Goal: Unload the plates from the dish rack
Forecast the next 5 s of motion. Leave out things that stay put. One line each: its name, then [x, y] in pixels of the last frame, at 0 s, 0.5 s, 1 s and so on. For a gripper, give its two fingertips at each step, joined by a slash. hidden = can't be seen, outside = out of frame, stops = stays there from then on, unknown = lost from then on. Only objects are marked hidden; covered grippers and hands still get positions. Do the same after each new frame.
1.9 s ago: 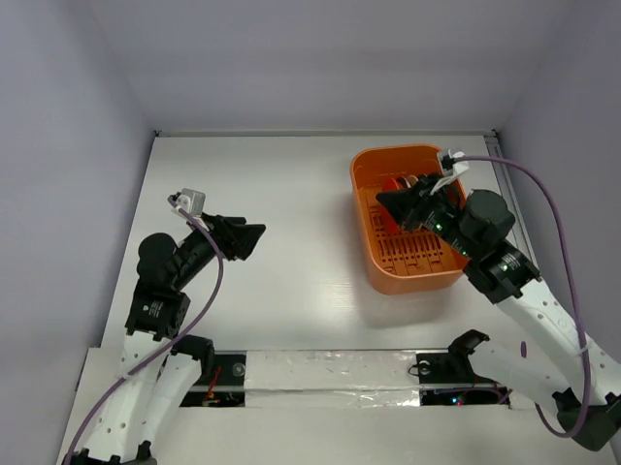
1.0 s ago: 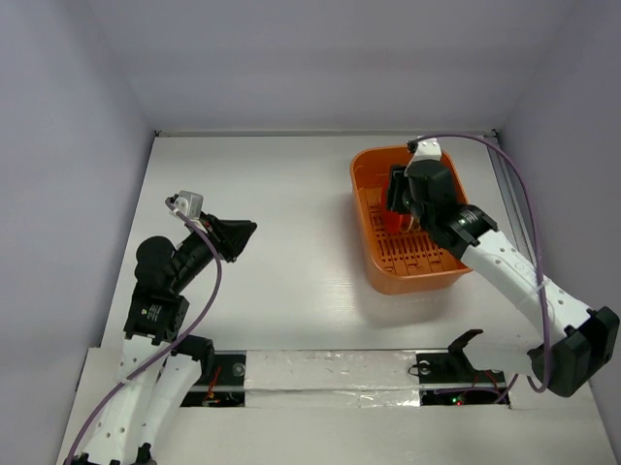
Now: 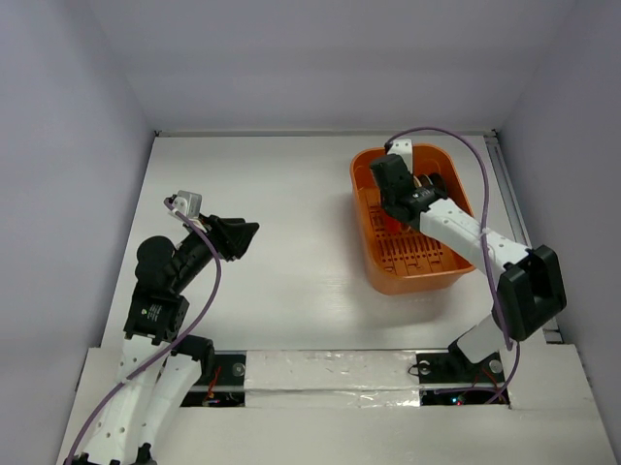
orange plate: [391, 205] [393, 204] [386, 185] [352, 180] [278, 229] [257, 247] [263, 250] stops
right gripper: [387, 198]/[395, 197] [389, 196]/[395, 195] [395, 183]/[401, 182] [373, 180]/[377, 177] [296, 221]/[299, 218] [274, 237]/[276, 232] [294, 235]/[292, 222] [387, 200]/[399, 197] [395, 199]/[407, 197] [397, 199]/[405, 198] [397, 195]/[403, 194]

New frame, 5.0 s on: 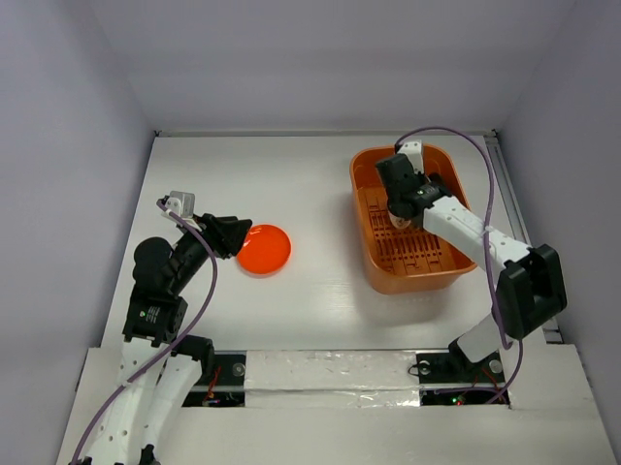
cream plate with dark patch: [401, 201] [396, 186] [363, 176] [275, 228] [264, 246] stops
cream plate with small floral motifs: hidden [413, 202] [413, 202] [413, 202] [413, 202] [413, 202] [413, 202] [413, 202] [412, 202] [400, 196] [372, 181]
right gripper: [397, 195]/[403, 194] [401, 184]/[406, 183] [388, 182]/[391, 178] [298, 221]/[301, 217] [286, 238]/[286, 234] [303, 234]/[295, 228] [374, 196]/[385, 195] [402, 192]/[417, 191] [405, 197]/[415, 195] [402, 193]/[407, 191] [388, 183]/[392, 180]

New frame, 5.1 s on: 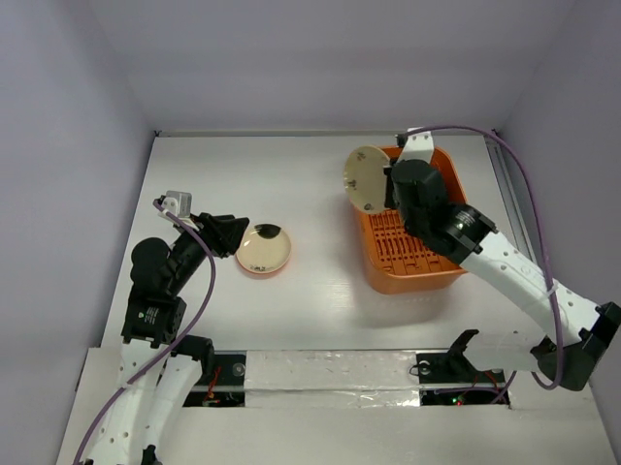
cream plate with small floral motifs: [368, 179] [279, 221] [256, 246] [258, 243] [263, 245] stops
blue patterned plate: hidden [424, 201] [424, 201] [424, 201] [424, 201] hidden hidden [422, 201] [422, 175] [316, 195] [282, 220]
right gripper: [386, 181]/[390, 178] [300, 217]/[303, 213] [275, 240]/[277, 235] [278, 240]/[275, 234] [314, 232]/[309, 226] [388, 204]/[399, 203] [413, 199]/[426, 197] [416, 197]/[423, 196] [426, 185]/[431, 183] [334, 200]/[337, 197] [300, 221]/[302, 218]

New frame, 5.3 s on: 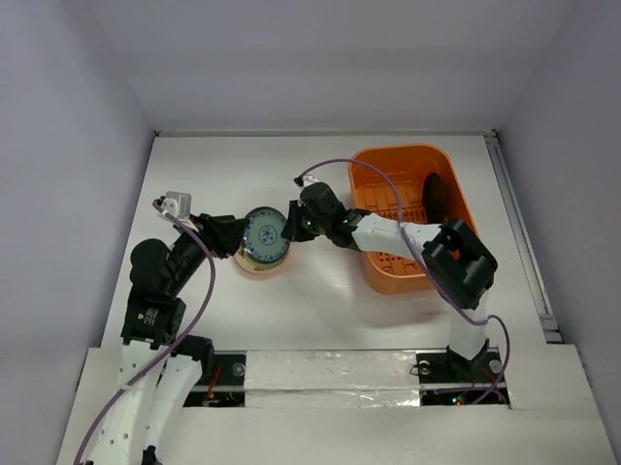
blue patterned plate: [265, 234] [264, 240] [262, 245] [262, 247] [262, 247] [262, 247] [262, 247] [262, 247] [262, 247] [262, 247] hidden
black plate: [436, 200] [436, 200] [436, 200] [436, 200] [436, 200] [434, 197] [425, 186] [402, 166] [319, 194] [264, 228] [261, 240]
right gripper: [282, 234]/[284, 231] [283, 240]/[278, 237] [294, 233]/[285, 227] [366, 206]/[370, 203] [425, 192]/[438, 192] [428, 193]/[437, 192] [423, 185]/[430, 184] [410, 172]/[415, 170] [336, 198]/[339, 194] [285, 227]/[285, 222] [284, 244]/[272, 234]

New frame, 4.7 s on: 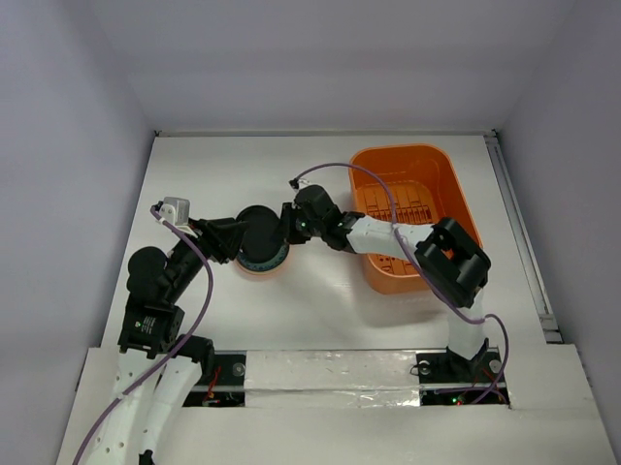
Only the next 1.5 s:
black plate: [260, 233] [262, 245] stops
right gripper: [281, 232]/[280, 227] [286, 252]/[267, 239] [292, 242]/[267, 239] [312, 232]/[305, 225]

